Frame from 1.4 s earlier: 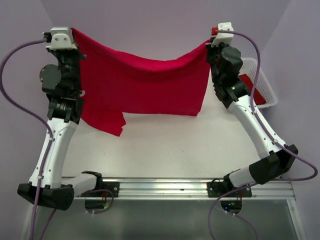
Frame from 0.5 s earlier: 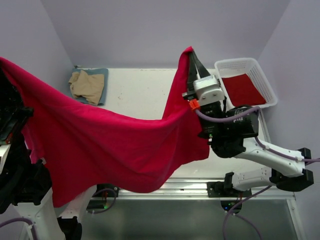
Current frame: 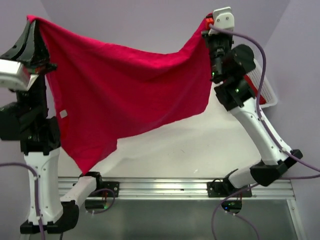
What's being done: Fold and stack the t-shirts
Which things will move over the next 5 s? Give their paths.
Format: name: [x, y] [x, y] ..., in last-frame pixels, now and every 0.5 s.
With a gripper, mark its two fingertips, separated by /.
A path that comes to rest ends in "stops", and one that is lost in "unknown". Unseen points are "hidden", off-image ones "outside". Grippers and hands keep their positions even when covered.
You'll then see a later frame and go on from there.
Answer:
bright red t-shirt: [122, 90] [132, 102] [142, 115] [152, 127] [145, 105] [145, 112] [145, 95] [150, 110] [148, 133] [151, 129] [156, 123]
robot's left gripper: [33, 16]/[33, 16] [76, 22]/[76, 22] outside [16, 45]/[16, 45] [93, 50]/[93, 50] [100, 72]/[100, 72] [87, 48]/[87, 48] [13, 72]/[13, 72] [86, 56]/[86, 56] [108, 91]/[108, 91] [113, 74]/[113, 74]
robot's right gripper: [216, 15]/[216, 15] [228, 40]/[228, 40] [318, 42]/[318, 42] [255, 23]/[255, 23] [209, 55]/[209, 55] [205, 71]/[205, 71] [215, 59]/[215, 59] [287, 58]/[287, 58] [212, 67]/[212, 67] [209, 88]/[209, 88] [219, 77]/[219, 77]

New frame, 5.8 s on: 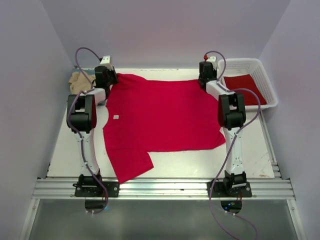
robot's left gripper: [117, 75]/[117, 75] [117, 75]/[117, 75] [117, 75]/[117, 75] [106, 76]/[120, 74] [127, 77]/[130, 78] [133, 121]/[133, 121] [130, 124]/[130, 124] [130, 126]/[130, 126] [128, 127]/[128, 127] stops
robot's right gripper: [216, 80]/[216, 80] [216, 82]/[216, 82] [216, 82]/[216, 82] [208, 80]/[223, 81] [214, 84]/[214, 84] [226, 122]/[226, 122] [224, 144]/[224, 144] [222, 139]/[222, 139] [222, 139]/[222, 139] [225, 144]/[225, 144] [222, 139]/[222, 139]

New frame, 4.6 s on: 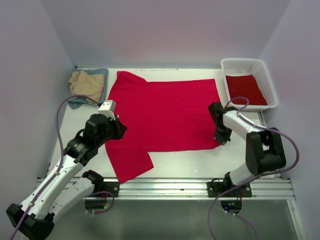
bright red t-shirt: [159, 120] [159, 120] [162, 122] [164, 124] [165, 126] stops
robot's left gripper: [126, 127]/[126, 127] [126, 128]/[126, 128] [125, 128]/[125, 128] [122, 127]/[122, 127] [120, 115]/[121, 115] [111, 81]/[125, 77] [122, 77]/[133, 73] [133, 75]/[139, 70] [134, 74]/[135, 72] [135, 73]/[135, 73] [133, 82]/[133, 82]
robot's right gripper: [224, 144]/[224, 144] [222, 139]/[222, 139] [227, 146]/[227, 146] [230, 157]/[230, 157] [210, 119]/[212, 120] [190, 101]/[205, 103] [195, 112]/[211, 113] [195, 116]/[211, 117] [194, 120]/[209, 121] [194, 120]/[209, 121] [193, 119]/[207, 120]

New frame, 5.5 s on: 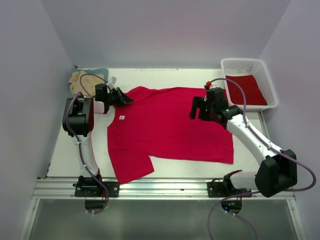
robot's left gripper: [133, 100]/[133, 100] [133, 107]/[140, 105] [124, 95]/[136, 91] [125, 91]/[136, 86] [131, 93]/[141, 88] [145, 92]/[148, 90] [147, 82]/[148, 81] [141, 63]/[148, 61] [131, 78]/[140, 75] [122, 82]/[131, 78] [123, 88]/[130, 84]

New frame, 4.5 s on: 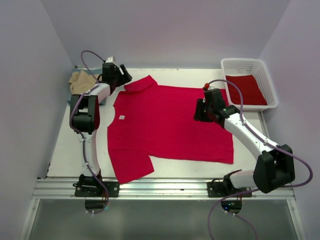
bright red t-shirt: [166, 127] [166, 127] [166, 127] [166, 127] [161, 124] [158, 123] stops
robot's left gripper: [122, 82]/[131, 78] [123, 88]/[130, 84] [128, 85]/[128, 85] [123, 83]/[123, 83] [109, 75]/[109, 75] [103, 77]/[103, 77] [108, 75]/[108, 75] [111, 76]/[111, 76] [114, 78]/[114, 78] stops
robot's right gripper: [194, 117]/[200, 118] [195, 117]/[200, 118] [196, 117]/[200, 118] [202, 115]/[202, 115] [200, 99]/[200, 99] [194, 81]/[203, 83] [198, 82]/[209, 83] [201, 79]/[211, 80] [205, 76]/[208, 77] [206, 77]/[206, 77] [210, 80]/[210, 80]

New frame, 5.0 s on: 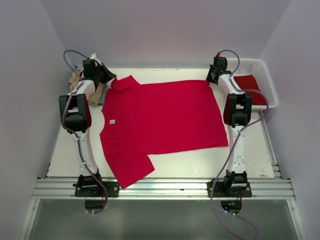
bright red t-shirt: [158, 121] [161, 118] [162, 119] [162, 124] stops
robot's left gripper: [115, 76]/[115, 76] [111, 69]/[111, 69] [111, 69]/[111, 69] [110, 84]/[110, 84] [111, 98]/[111, 98] [110, 100]/[110, 100] [109, 102]/[109, 102] [99, 111]/[112, 104] [110, 93]/[113, 91] [126, 97]/[126, 97] [127, 105]/[127, 105]
robot's right gripper: [210, 80]/[210, 80] [217, 66]/[217, 66] [223, 74]/[223, 74] [223, 87]/[223, 87] [224, 91]/[224, 91] [225, 93]/[225, 93] [224, 98]/[224, 98] [216, 97]/[227, 100] [217, 90]/[217, 90] [205, 99]/[205, 99] [205, 102]/[205, 102]

